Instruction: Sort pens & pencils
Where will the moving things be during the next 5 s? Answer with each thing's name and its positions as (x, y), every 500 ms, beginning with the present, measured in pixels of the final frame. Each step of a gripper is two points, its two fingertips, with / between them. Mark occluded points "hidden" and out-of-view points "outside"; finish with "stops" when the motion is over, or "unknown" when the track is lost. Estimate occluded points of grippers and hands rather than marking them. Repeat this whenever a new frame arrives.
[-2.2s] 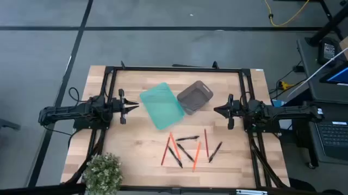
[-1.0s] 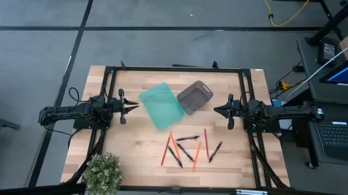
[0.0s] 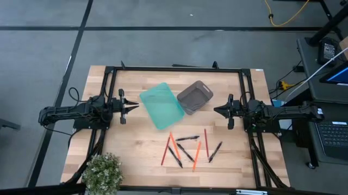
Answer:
robot's left gripper: (139, 105)/(139, 106) (139, 105)/(139, 106) (139, 105)/(139, 106) (138, 102)/(138, 103) (137, 104)/(136, 105) (128, 106)/(128, 107) (127, 102)/(126, 103) (130, 99)/(130, 100) (130, 99)/(130, 100) stops
robot's right gripper: (214, 109)/(214, 108) (214, 109)/(214, 108) (214, 115)/(214, 114) (216, 118)/(216, 117) (222, 121)/(221, 120) (221, 116)/(221, 115) (211, 116)/(212, 115) (223, 133)/(223, 133) (215, 141)/(215, 140) (218, 140)/(218, 139) (214, 141)/(214, 140)

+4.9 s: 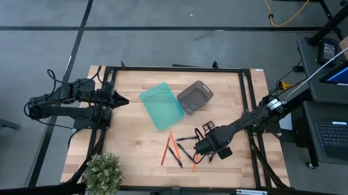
robot's right gripper: (215, 140)/(215, 139) (216, 147)/(215, 146) (228, 153)/(225, 151) (220, 153)/(217, 150) (218, 154)/(215, 151) (218, 155)/(215, 152) (217, 155)/(215, 153) (216, 154)/(215, 153) (217, 155)/(217, 154) (216, 148)/(216, 147) (208, 128)/(208, 127)

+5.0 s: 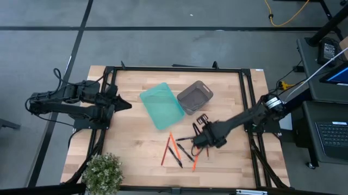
robot's right gripper: (208, 128)/(208, 127) (203, 107)/(203, 106) (197, 97)/(197, 96) (194, 97)/(193, 95) (193, 100)/(193, 99) (195, 101)/(194, 97) (195, 123)/(193, 120) (187, 139)/(186, 135) (186, 138)/(186, 134) (188, 142)/(188, 138) (188, 142)/(187, 138)

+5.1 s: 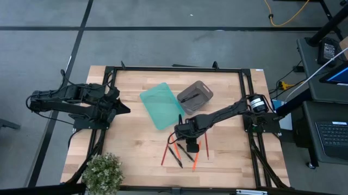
black pen: (188, 138) (188, 138) (188, 138) hidden hidden hidden hidden (194, 103) stops
robot's right gripper: (188, 142)/(187, 138) (187, 142)/(187, 138) (187, 140)/(187, 139) (188, 141)/(188, 140) (191, 143)/(190, 142) (196, 131)/(196, 131) (199, 108)/(199, 107) (198, 98)/(198, 97) stops

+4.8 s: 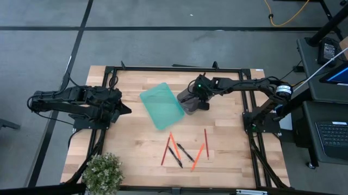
robot's left gripper: (132, 111)/(132, 112) (132, 111)/(132, 112) (132, 111)/(132, 112) (132, 112)/(132, 113) (126, 115)/(127, 116) (126, 116)/(126, 117) stops
robot's right gripper: (196, 96)/(196, 96) (195, 98)/(196, 95) (193, 105)/(193, 102) (189, 142)/(189, 139) (184, 146)/(185, 144) (185, 150)/(187, 147) (184, 155)/(186, 153) (187, 155)/(189, 153) stops

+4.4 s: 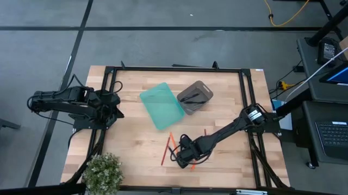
black pen: (185, 152) hidden hidden hidden hidden hidden hidden (176, 125) (174, 116) hidden hidden
robot's right gripper: (187, 155)/(189, 153) (187, 155)/(189, 153) (189, 154)/(190, 153) (191, 151)/(192, 150) (190, 148)/(191, 147) (187, 143)/(188, 142) (195, 128)/(195, 127) (194, 110)/(195, 109) (195, 101)/(196, 100) (203, 99)/(203, 98) (196, 97)/(196, 95)

